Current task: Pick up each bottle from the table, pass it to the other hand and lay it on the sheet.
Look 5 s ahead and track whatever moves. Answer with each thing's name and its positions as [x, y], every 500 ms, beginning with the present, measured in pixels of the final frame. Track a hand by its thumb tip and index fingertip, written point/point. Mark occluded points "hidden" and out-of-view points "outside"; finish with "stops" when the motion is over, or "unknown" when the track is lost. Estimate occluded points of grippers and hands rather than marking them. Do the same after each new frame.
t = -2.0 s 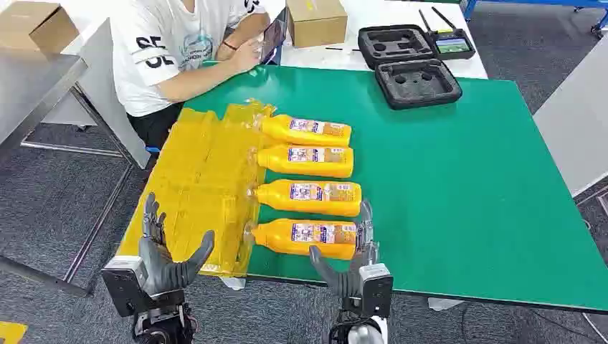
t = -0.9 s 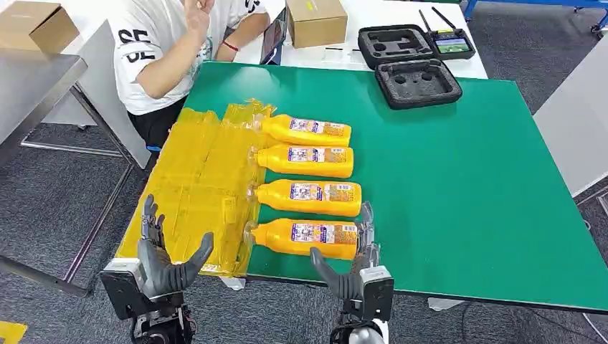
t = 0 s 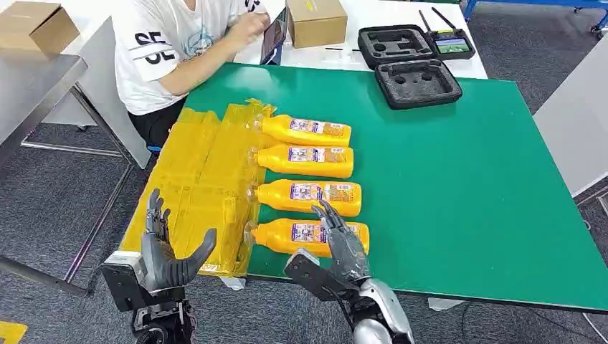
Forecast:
orange detergent bottle: [310, 238] [310, 238] [310, 238] [310, 238] [309, 237] [308, 236] [307, 235] [300, 231] [285, 196] [278, 193] [250, 212]
left robot hand: [213, 230]/[156, 190] [213, 227]/[158, 187] [210, 227]/[155, 187] [213, 223]/[160, 184] [213, 221]/[162, 183] [212, 222]/[160, 186] [210, 223]/[158, 188] [208, 226]/[157, 190] [206, 230]/[155, 193] [213, 234]/[172, 194] [236, 237]/[205, 193]
right robot hand: [300, 258]/[321, 201] [306, 261]/[323, 203] [315, 263]/[331, 207] [320, 263]/[333, 206] [320, 259]/[329, 204] [319, 255]/[322, 211] [318, 252]/[315, 218] [316, 251]/[311, 215] [306, 227]/[310, 186] [295, 225]/[304, 183] [269, 248]/[277, 203]
human hand on the left: [261, 16]/[269, 19] [258, 41]/[274, 40] [255, 34]/[266, 36] [251, 31]/[261, 32] [249, 33]/[259, 35] [246, 37]/[255, 41] [242, 42]/[250, 47] stops

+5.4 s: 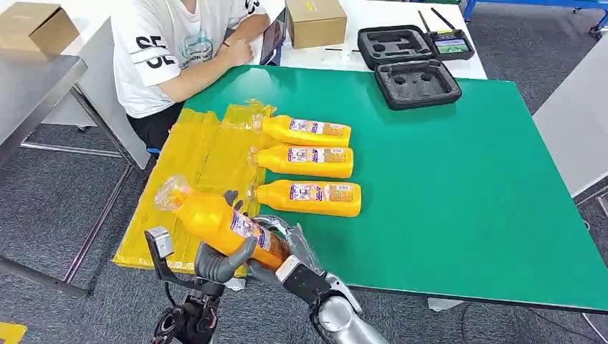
orange detergent bottle: [228, 228] [232, 230] [236, 231] [226, 220] [201, 197] [181, 181] [179, 189] [177, 196] [177, 199] stops
left robot hand: [254, 239]/[231, 193] [255, 236]/[234, 196] [257, 233]/[236, 198] [251, 225]/[221, 196] [227, 207]/[194, 177] [200, 195]/[181, 158] [194, 203]/[188, 168] [189, 212]/[195, 178] [191, 201]/[193, 165] [199, 179]/[186, 137] [207, 157]/[178, 109]
right robot hand: [249, 266]/[257, 219] [251, 265]/[258, 220] [254, 265]/[259, 221] [255, 259]/[265, 202] [275, 252]/[280, 177] [307, 248]/[296, 166] [309, 244]/[301, 162] [311, 241]/[305, 157] [300, 239]/[304, 156] [281, 239]/[299, 157] [261, 239]/[294, 158]

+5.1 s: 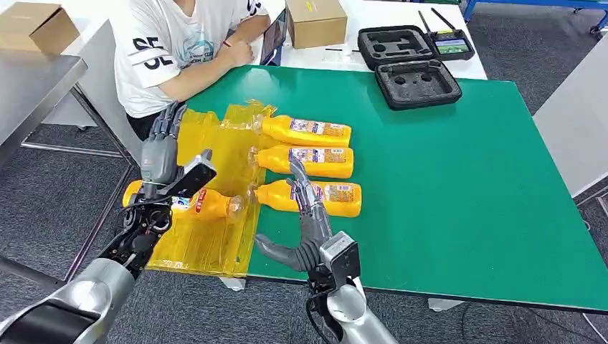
orange detergent bottle: [181, 201] [181, 201] [181, 201] [181, 201] [181, 201] [177, 156] [213, 110] stops
orange detergent bottle: [308, 197] [308, 197] [308, 198] [308, 197] [308, 195] [308, 194] [308, 194] [306, 202] [306, 204] [279, 179] [275, 163]
left robot hand: [208, 152]/[177, 104] [191, 170]/[146, 130] [186, 185]/[135, 146] [188, 188]/[140, 148] [192, 189]/[144, 149] [192, 190]/[145, 150] [193, 190]/[149, 149] [195, 189]/[150, 149] [197, 189]/[152, 149] [201, 199]/[160, 161] [206, 210]/[170, 173]
right robot hand: [257, 239]/[294, 158] [289, 226]/[309, 154] [316, 215]/[333, 151] [318, 222]/[332, 166] [322, 225]/[329, 170] [324, 223]/[331, 169] [323, 221]/[329, 170] [326, 219]/[322, 185] [326, 220]/[322, 186] [303, 205]/[304, 169] [297, 198]/[304, 157]
human hand on the left: [242, 41]/[251, 46] [262, 134]/[273, 147] [237, 66]/[247, 77] [188, 9]/[185, 8] [155, 156]/[133, 174] [150, 130]/[139, 151] [181, 99]/[179, 117] [116, 9]/[103, 0] [122, 13]/[105, 1] [139, 68]/[145, 79] [241, 150]/[250, 169]
human hand on the right: outside [216, 59]/[218, 66] outside [213, 60]/[216, 67] [207, 57]/[213, 65] [195, 52]/[201, 62] [197, 48]/[203, 56] [202, 45]/[209, 53] [219, 59]/[231, 65] [223, 60]/[233, 65] [270, 118]/[297, 120]

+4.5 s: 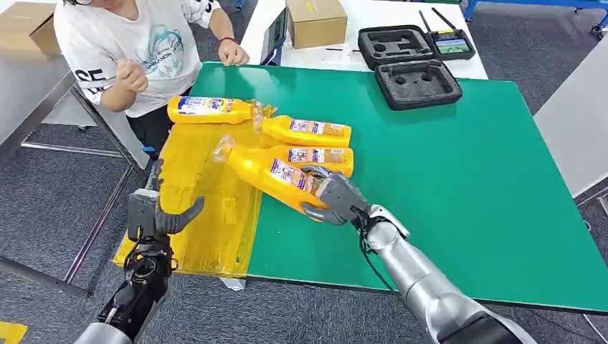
orange detergent bottle: [279, 179] [275, 163] [266, 180] [256, 196] [253, 203] [255, 205] [252, 201] [230, 186] [193, 169] [183, 177] [172, 185]
orange detergent bottle: [304, 161] [304, 161] [311, 190] [317, 219] [320, 231] [320, 230] [320, 229] [318, 230] stops
orange detergent bottle: [305, 131] [305, 132] [309, 157] [312, 183] [313, 193] stops
left robot hand: [201, 199]/[160, 161] [206, 210]/[170, 173] [230, 209]/[203, 166] [254, 208]/[237, 159] [264, 208]/[253, 162] [265, 207]/[258, 172] [268, 202]/[260, 170] [251, 189]/[230, 161] [220, 176]/[186, 152] [203, 187]/[189, 158] [187, 198]/[191, 164]
right robot hand: [303, 205]/[304, 169] [297, 198]/[304, 157] [286, 216]/[295, 175] [275, 234]/[285, 194] [270, 242]/[281, 203] [269, 244]/[281, 204] [259, 251]/[277, 191] [261, 239]/[287, 174] [272, 223]/[296, 153] [283, 226]/[296, 148] [294, 229]/[296, 143]
human hand on the left: [139, 68]/[145, 79] [241, 150]/[250, 169] [244, 178]/[253, 198] [247, 206]/[256, 228] [216, 160]/[226, 177] [163, 64]/[175, 73] [158, 57]/[166, 67] [152, 48]/[159, 56] [169, 68]/[175, 78] [217, 113]/[221, 131] [265, 158]/[268, 183]
human hand on the right: [223, 60]/[233, 65] [270, 118]/[297, 120] [270, 143]/[299, 147] [270, 169]/[301, 174] [239, 134]/[260, 141] [189, 61]/[191, 69] [203, 53]/[209, 59] [226, 56]/[237, 60] [228, 59]/[240, 63] stops

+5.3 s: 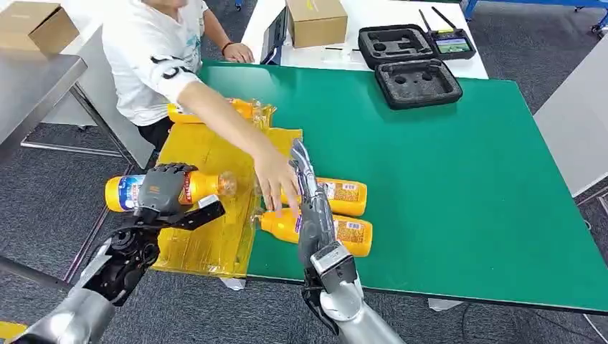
orange detergent bottle: [165, 190] [169, 196] [171, 197] [173, 194] [174, 194] [174, 194] [174, 195] [174, 195] [184, 181] [195, 150] [201, 135]
orange detergent bottle: [314, 231] [322, 245] [323, 247] [323, 247] [323, 247] [323, 247] [323, 247] [323, 243] stops
left robot hand: [177, 205]/[193, 167] [179, 212]/[196, 175] [181, 213]/[198, 177] [195, 214]/[201, 171] [208, 194]/[201, 160] [184, 182]/[154, 152] [151, 172]/[96, 145] [137, 176]/[65, 149] [141, 176]/[65, 145] [145, 176]/[69, 143] [145, 176]/[71, 144]
right robot hand: [300, 231]/[296, 141] [269, 230]/[276, 139] [234, 234]/[269, 140] [229, 236]/[265, 144] [227, 242]/[263, 150] [239, 241]/[268, 164] [255, 239]/[275, 180] [292, 246]/[310, 191] [313, 259]/[326, 204] [318, 263]/[330, 209] [321, 263]/[332, 210]
human hand on the left: [295, 185]/[296, 215] [296, 210]/[301, 223] [303, 200]/[328, 194] [271, 104]/[287, 109] [185, 44]/[197, 51] [167, 41]/[178, 47] [170, 48]/[179, 53] [171, 109]/[165, 128] [171, 151]/[169, 175] [180, 131]/[182, 155] [185, 118]/[188, 138]

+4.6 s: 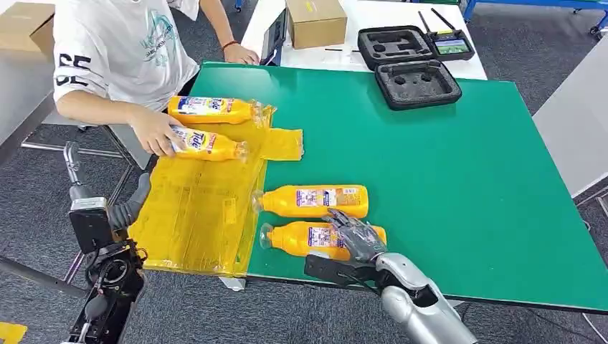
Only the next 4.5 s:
orange detergent bottle: [198, 143] [201, 133] stops
orange detergent bottle: [325, 240] [325, 240] [309, 225] [293, 209] [292, 191] [278, 190] [275, 199] [279, 196] [269, 191] [256, 202]
left robot hand: [145, 176]/[70, 143] [145, 176]/[71, 144] [148, 175]/[75, 144] [150, 175]/[78, 144] [150, 179]/[82, 150] [195, 197]/[153, 157] [227, 205]/[206, 155] [252, 218]/[233, 171] [263, 216]/[242, 172] [263, 209]/[252, 157]
right robot hand: [318, 263]/[331, 210] [321, 263]/[333, 210] [314, 249]/[320, 201] [307, 236]/[308, 192] [306, 219]/[311, 179] [292, 220]/[300, 177] [288, 228]/[296, 186] [291, 228]/[299, 186] [281, 225]/[290, 183] [270, 233]/[278, 192]
human hand on the left: [182, 124]/[184, 148] [186, 116]/[189, 136] [187, 81]/[193, 97] [188, 47]/[197, 58] outside outside outside outside [228, 3]/[238, 8] [249, 36]/[257, 41]
human hand on the right: [231, 61]/[248, 64] [231, 61]/[248, 64] [230, 61]/[247, 64] [230, 61]/[246, 64] [230, 61]/[246, 64] [230, 61]/[246, 64] [230, 61]/[246, 64] [230, 61]/[246, 64] [230, 60]/[245, 63] [191, 58]/[192, 65]

